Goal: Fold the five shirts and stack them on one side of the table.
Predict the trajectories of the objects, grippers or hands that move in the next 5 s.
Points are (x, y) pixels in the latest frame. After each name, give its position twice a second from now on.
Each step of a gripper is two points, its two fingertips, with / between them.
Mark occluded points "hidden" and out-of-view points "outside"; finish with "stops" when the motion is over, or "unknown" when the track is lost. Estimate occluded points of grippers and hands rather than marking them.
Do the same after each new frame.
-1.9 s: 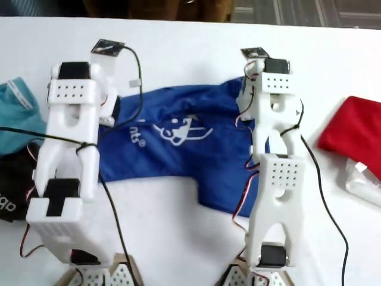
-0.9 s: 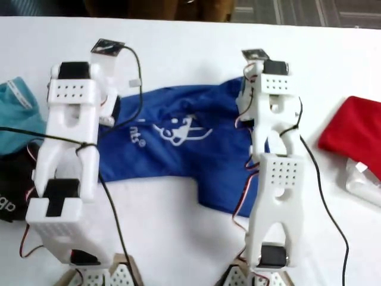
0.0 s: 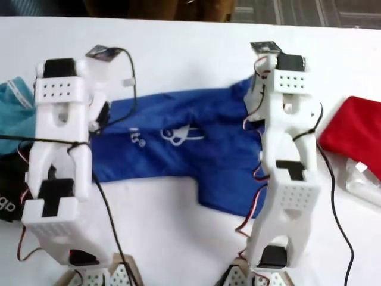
blue shirt: (186, 142) (186, 146) (186, 150) (186, 153) stops
left gripper: (93, 120)/(88, 119) (90, 144)/(85, 143) (87, 169)/(82, 166) (86, 178)/(81, 175) (89, 184)/(78, 178) (97, 178)/(75, 171) (95, 151)/(73, 148) (94, 141)/(77, 138) (87, 143)/(74, 139) (80, 145)/(70, 140) (101, 150)/(89, 142)
right gripper: (261, 106)/(266, 104) (262, 141)/(267, 139) (263, 176)/(267, 173) (259, 201)/(263, 198) (254, 213)/(261, 210) (261, 208)/(269, 201) (272, 171)/(280, 161) (270, 133)/(279, 126) (272, 132)/(280, 125) (280, 125)/(288, 119) (279, 123)/(287, 117)

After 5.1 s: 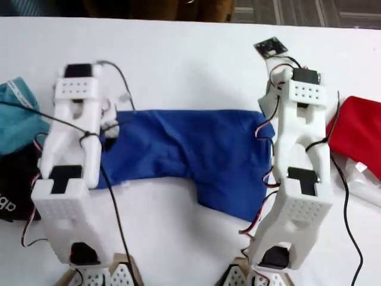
left gripper: (108, 151)/(95, 142) (107, 175)/(98, 149) (100, 159)/(90, 143) (94, 144)/(82, 138) (91, 140)/(79, 136) (88, 138)/(76, 135) (86, 137)/(74, 134) (85, 137)/(74, 134) (83, 136)/(72, 133) stops
right gripper: (277, 124)/(285, 118) (268, 124)/(276, 118) (268, 129)/(277, 123) (268, 134)/(277, 127) (258, 155)/(266, 148) (245, 181)/(253, 173) (232, 206)/(239, 198) (229, 207)/(234, 195) (227, 191)/(233, 179) (229, 187)/(235, 176) (227, 203)/(233, 191)

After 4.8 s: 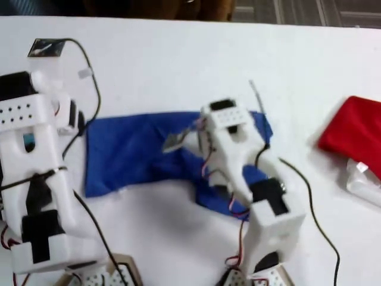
right gripper: (227, 198)/(233, 187) (226, 207)/(232, 196) (227, 210)/(233, 199) (230, 196)/(236, 185) (233, 184)/(239, 174) (242, 200)/(248, 187) (242, 218)/(248, 205) (242, 211)/(246, 202) (241, 197)/(244, 190) (241, 172)/(245, 166) (243, 155)/(247, 150)

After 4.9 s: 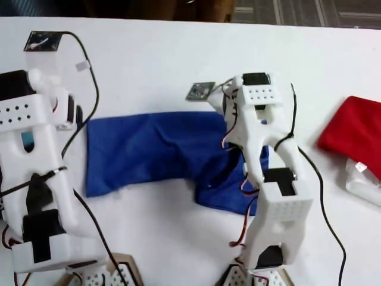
blue shirt: (184, 155) (184, 155) (184, 155) (184, 155) (184, 155) (183, 155) (181, 153) (177, 150) (175, 149) (173, 148) (173, 148)
right gripper: (242, 153)/(246, 148) (248, 170)/(253, 161) (253, 187)/(259, 175) (253, 195)/(259, 183) (250, 197)/(255, 188) (247, 199)/(250, 192) (251, 178)/(254, 173) (249, 158)/(252, 153) (237, 154)/(241, 149) (241, 141)/(245, 136) (243, 130)/(247, 126)

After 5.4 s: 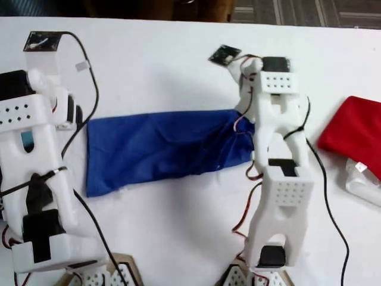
left gripper: (80, 129)/(68, 126) (80, 129)/(69, 126) (80, 129)/(69, 126) (81, 130)/(70, 127) (84, 141)/(72, 137) stops
right gripper: (252, 123)/(257, 119) (257, 138)/(263, 132) (261, 153)/(268, 145) (246, 160)/(254, 153) (238, 166)/(245, 159) (222, 156)/(229, 149) (203, 145)/(210, 139) (213, 139)/(220, 133) (231, 146)/(237, 140) (201, 152)/(208, 146) (197, 147)/(204, 140)

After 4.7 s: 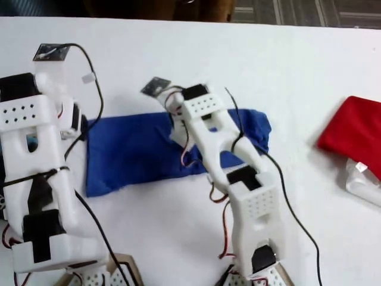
blue shirt: (173, 148) (173, 148) (172, 148) (171, 147) (171, 147) (171, 147) (171, 147) (171, 147) (172, 147) (172, 147) (195, 142)
left gripper: (84, 141)/(72, 137) (84, 141)/(72, 137) (84, 141)/(72, 137) (84, 141)/(72, 137) (77, 137)/(66, 134) (67, 130)/(55, 129) (85, 167)/(56, 161) (98, 175)/(76, 158) (109, 178)/(91, 158) (99, 169)/(94, 160) (142, 135)/(137, 131)
right gripper: (190, 154)/(196, 148) (202, 142)/(208, 135) (208, 153)/(215, 147) (195, 160)/(201, 153) (203, 144)/(210, 138) (221, 120)/(229, 114) (254, 142)/(261, 136) (257, 145)/(264, 139) (257, 145)/(265, 139) (263, 146)/(271, 140) (289, 147)/(298, 142)

